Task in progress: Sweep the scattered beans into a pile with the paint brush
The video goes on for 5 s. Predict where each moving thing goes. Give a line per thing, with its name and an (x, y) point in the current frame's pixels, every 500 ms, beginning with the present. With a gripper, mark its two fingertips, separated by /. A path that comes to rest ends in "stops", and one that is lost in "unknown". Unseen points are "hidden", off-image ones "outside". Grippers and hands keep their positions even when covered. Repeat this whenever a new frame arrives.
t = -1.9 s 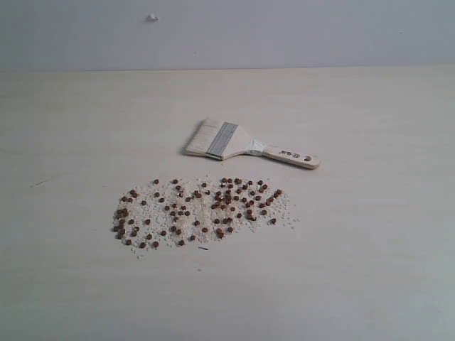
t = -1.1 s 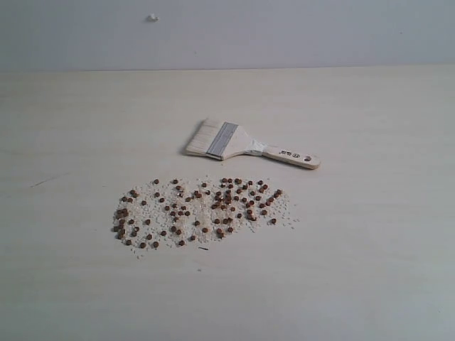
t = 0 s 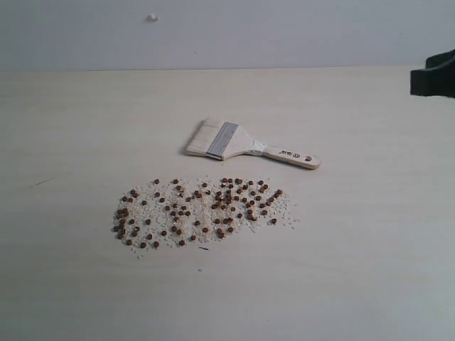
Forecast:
robot's right gripper: (427, 68)/(428, 68) (381, 129)/(381, 129) (374, 169)/(374, 169) (350, 151)/(364, 143) (329, 130)/(344, 112) (292, 107)/(303, 89) (243, 148)/(251, 123) (246, 145)/(255, 121) (261, 147)/(268, 121) (259, 159)/(266, 134) (259, 153)/(266, 128)

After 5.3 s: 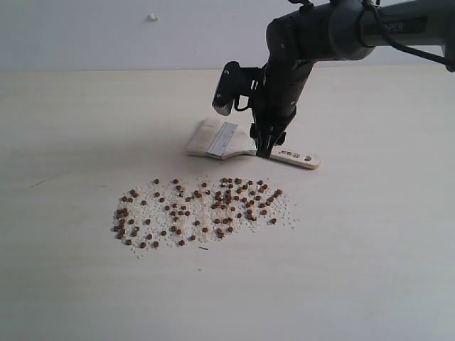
robot's right gripper: (260, 149)/(267, 123) (258, 146)/(265, 120) (261, 153)/(270, 129) (256, 147)/(261, 121) (258, 155)/(262, 130) (253, 150)/(260, 127) (251, 152)/(259, 130) (257, 161)/(266, 139) (254, 158)/(263, 136) stops

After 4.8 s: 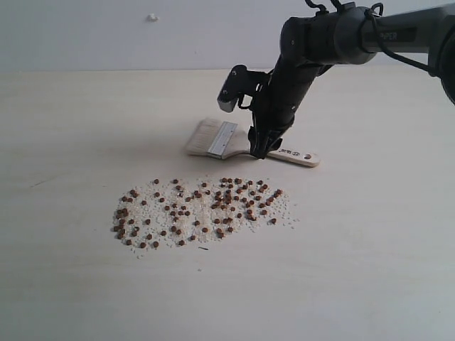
wooden paint brush: (243, 143) (243, 143) (243, 143) (245, 142) (247, 140) (251, 138) (251, 141) (247, 147) stops
robot's right gripper: (254, 156)/(262, 134) (250, 158)/(255, 129) (250, 156)/(256, 127) (259, 153)/(266, 124) (260, 153)/(266, 126) (270, 146)/(272, 134) (273, 149)/(276, 136) (265, 159)/(268, 148) (264, 158)/(267, 146) (265, 165)/(269, 139) (261, 160)/(263, 130)

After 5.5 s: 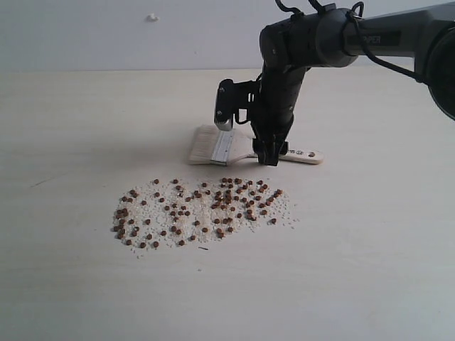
robot's right gripper: (264, 164)/(266, 134) (257, 171)/(252, 141) (261, 159)/(257, 131) (259, 162)/(262, 136) (255, 158)/(260, 132) (241, 159)/(249, 135) (244, 162)/(251, 137) (252, 157)/(258, 131) (256, 161)/(260, 135) (256, 158)/(258, 140) (258, 158)/(261, 139)

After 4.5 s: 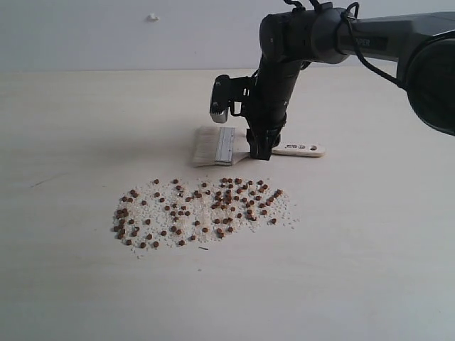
wooden paint brush: (248, 147) (251, 146) (251, 146) (251, 146) (251, 144) (259, 131) (264, 113) (269, 95) (271, 93) (268, 91) (267, 78)
robot's right gripper: (256, 158)/(258, 140) (258, 158)/(261, 139) (258, 159)/(262, 134) (262, 157)/(265, 133) (263, 154)/(265, 137) (270, 142)/(271, 127) (280, 118)/(284, 103) (274, 104)/(279, 88) (276, 101)/(282, 85) (270, 100)/(277, 85) (269, 85)/(278, 69)

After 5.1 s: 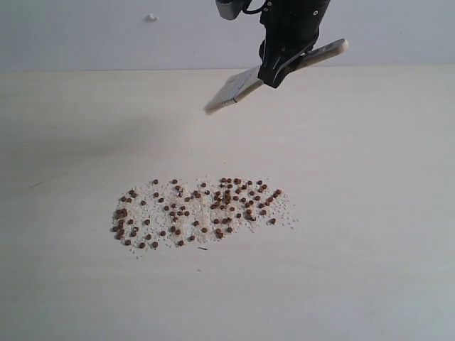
wooden paint brush: (267, 75) (266, 73) (269, 77) (270, 79) (264, 80) (258, 81) (252, 82) (247, 82) (245, 82) (245, 90) (245, 99)
robot's left gripper: outside (89, 100)/(89, 100) (175, 123)/(181, 142) (204, 126)/(211, 161) (199, 129)/(200, 164) (205, 103)/(209, 135) (230, 107)/(231, 150) (249, 99)/(253, 141) (261, 99)/(265, 137) (263, 118)/(264, 129) (257, 120)/(258, 132)
robot's right gripper: (268, 85)/(278, 69) (268, 82)/(277, 67) (270, 87)/(280, 72) (270, 88)/(281, 74) (270, 87)/(281, 73) (268, 86)/(281, 73) (253, 89)/(268, 79) (246, 90)/(262, 81) (242, 90)/(258, 81) (243, 93)/(258, 86) (244, 81)/(268, 68)

